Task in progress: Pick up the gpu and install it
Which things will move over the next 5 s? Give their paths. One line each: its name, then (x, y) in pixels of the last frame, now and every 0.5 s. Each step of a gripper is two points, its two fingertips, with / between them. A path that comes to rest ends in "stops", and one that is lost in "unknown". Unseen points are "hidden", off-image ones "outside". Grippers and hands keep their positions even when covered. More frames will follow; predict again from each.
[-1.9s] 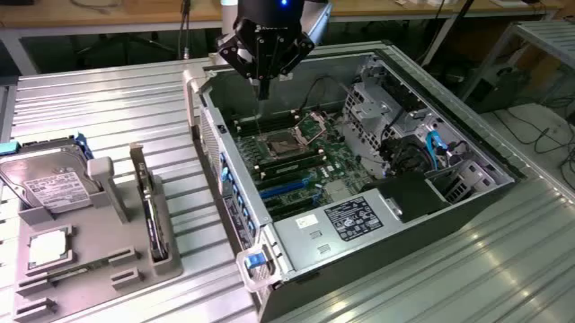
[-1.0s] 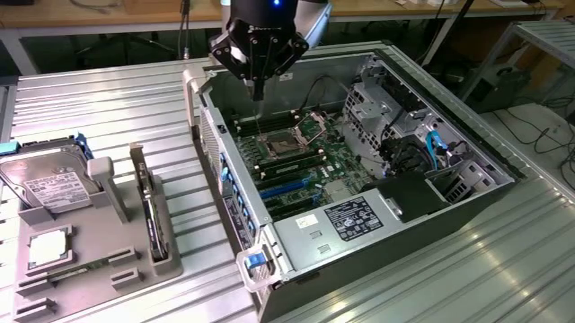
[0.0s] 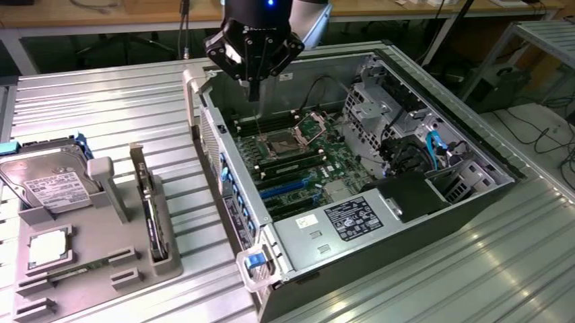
gripper: (253, 97)/(252, 97) (251, 98)/(250, 98) (249, 98)/(249, 98) (247, 98)/(246, 98) (244, 99)/(243, 99) (240, 100)/(240, 100) (229, 103)/(229, 103) (230, 107)/(229, 107) (228, 110)/(228, 110) (225, 114)/(225, 114) (217, 118)/(217, 118)

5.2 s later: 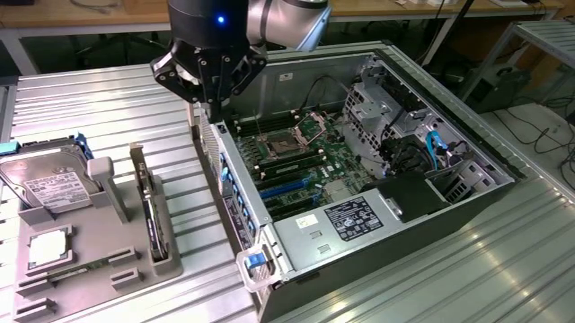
gripper: (214, 119)/(214, 119) (209, 124)/(208, 124) (199, 129)/(198, 129) (174, 135)/(174, 135) (147, 143)/(147, 143) (124, 149)/(124, 149) (124, 149)/(124, 150) (130, 148)/(117, 151) (146, 142)/(99, 154) (154, 141)/(91, 156) (156, 150)/(95, 165)

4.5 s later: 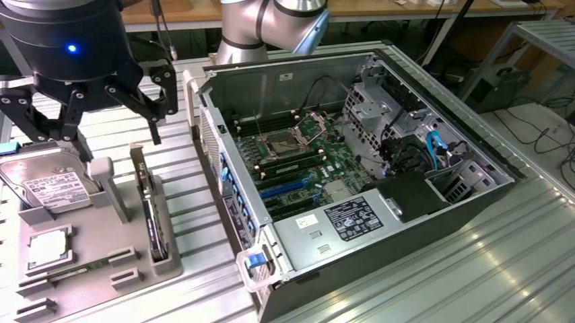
gripper: (154, 141)/(91, 156) (156, 150)/(95, 165) (157, 154)/(98, 169) (159, 159)/(101, 174) (161, 168)/(106, 183) (162, 173)/(108, 188) (164, 178)/(111, 193) (165, 182)/(113, 197) (166, 188)/(117, 204) (169, 198)/(122, 214) (170, 202)/(123, 217)

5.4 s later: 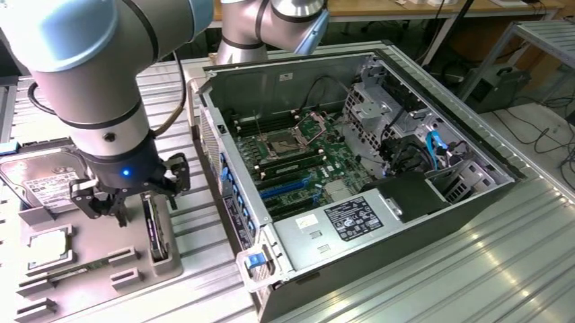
gripper: (172, 206)/(126, 221) (173, 210)/(128, 225) (173, 213)/(129, 227) (171, 213)/(132, 225) (168, 214)/(135, 225) (167, 218)/(137, 227) (163, 220)/(143, 226) (163, 220)/(144, 226) stops

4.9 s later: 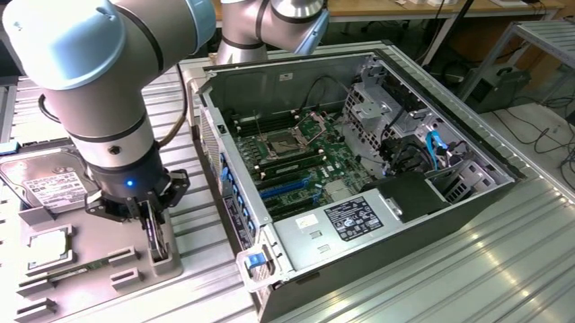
slim graphics card: (150, 207) (149, 205) (148, 203) (148, 202) (147, 201) (146, 199) (145, 197) stops
gripper: (160, 220)/(148, 224) (159, 218)/(147, 221) (158, 216)/(146, 220) (158, 215)/(145, 219) (157, 214)/(145, 217) (157, 211)/(144, 215) (156, 210)/(143, 214) (156, 209)/(143, 213) stops

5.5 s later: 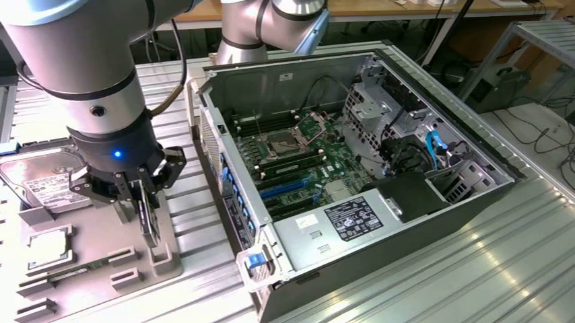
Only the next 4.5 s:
slim graphics card: (144, 192) (143, 191) (142, 189) (142, 187) (140, 184) (140, 182) (138, 179) (137, 176) (136, 173) (135, 171)
gripper: (154, 204)/(141, 208) (154, 203)/(140, 207) (153, 202)/(140, 206) (153, 200)/(139, 204) (151, 196)/(138, 200) (151, 195)/(137, 199) (150, 192)/(136, 196) (149, 189)/(134, 193) (148, 187)/(133, 190) (147, 184)/(132, 188)

